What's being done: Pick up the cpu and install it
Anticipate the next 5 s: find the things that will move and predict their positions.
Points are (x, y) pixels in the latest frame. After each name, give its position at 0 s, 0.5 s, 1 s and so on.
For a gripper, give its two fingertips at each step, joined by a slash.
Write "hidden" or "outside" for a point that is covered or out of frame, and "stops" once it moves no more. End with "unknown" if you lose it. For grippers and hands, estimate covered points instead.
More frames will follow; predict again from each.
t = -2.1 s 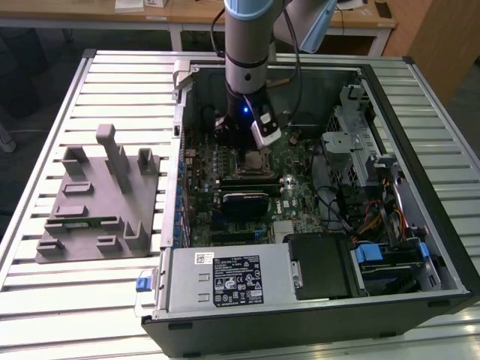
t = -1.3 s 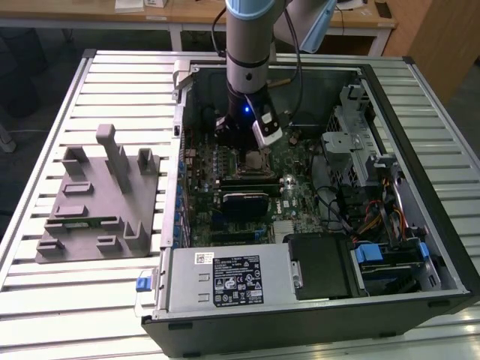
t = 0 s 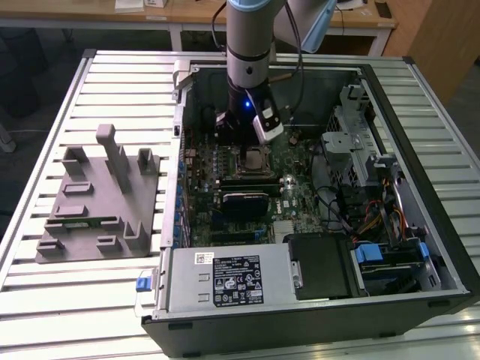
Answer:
gripper: (233, 176)/(233, 176) (233, 174)/(233, 174) (233, 173)/(233, 173) (234, 173)/(233, 173) (239, 173)/(238, 173) (244, 173)/(243, 173) (245, 173)/(245, 173) (245, 171)/(245, 171) (246, 167)/(245, 167) (246, 163)/(246, 163) (246, 162)/(246, 162)

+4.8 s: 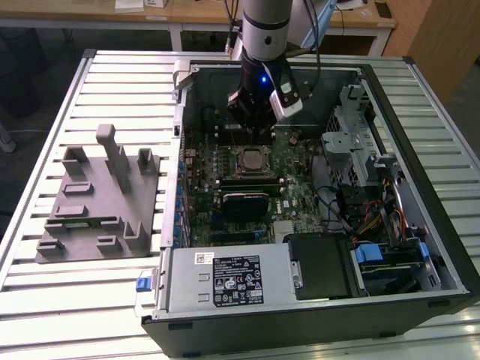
gripper: (246, 162)/(246, 162) (246, 162)/(246, 162) (246, 162)/(246, 162) (244, 162)/(244, 162) (236, 163)/(236, 163) (230, 163)/(230, 163) (223, 163)/(223, 163) (217, 163)/(216, 163) (212, 162)/(212, 162) (210, 159)/(210, 159) (209, 155)/(209, 155)

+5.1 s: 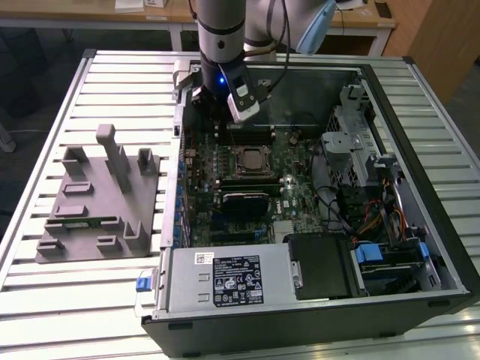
thin metal socket lever: (232, 136) (232, 136) (232, 136) (232, 136) (233, 135) (235, 134) (237, 134) (242, 136) (249, 139) stops
gripper: (209, 155)/(209, 155) (209, 152)/(208, 152) (209, 149)/(208, 149) (209, 148)/(208, 148) (211, 148)/(210, 148) (216, 148)/(216, 148) (221, 148)/(221, 148) (226, 148)/(225, 148) (226, 148)/(226, 148) (228, 151)/(227, 151) (231, 153)/(231, 153)

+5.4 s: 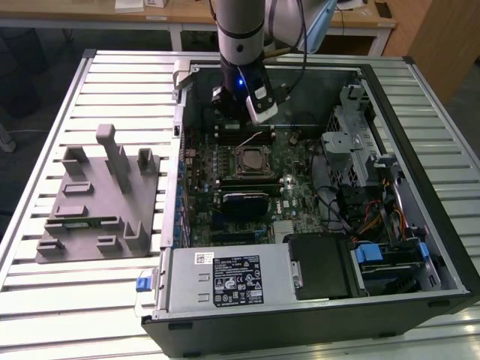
gripper: (233, 154)/(232, 154) (234, 156)/(234, 156) (236, 158)/(236, 158) (238, 159)/(238, 159) (240, 161)/(239, 161) (242, 161)/(242, 161) (245, 161)/(245, 161) stops

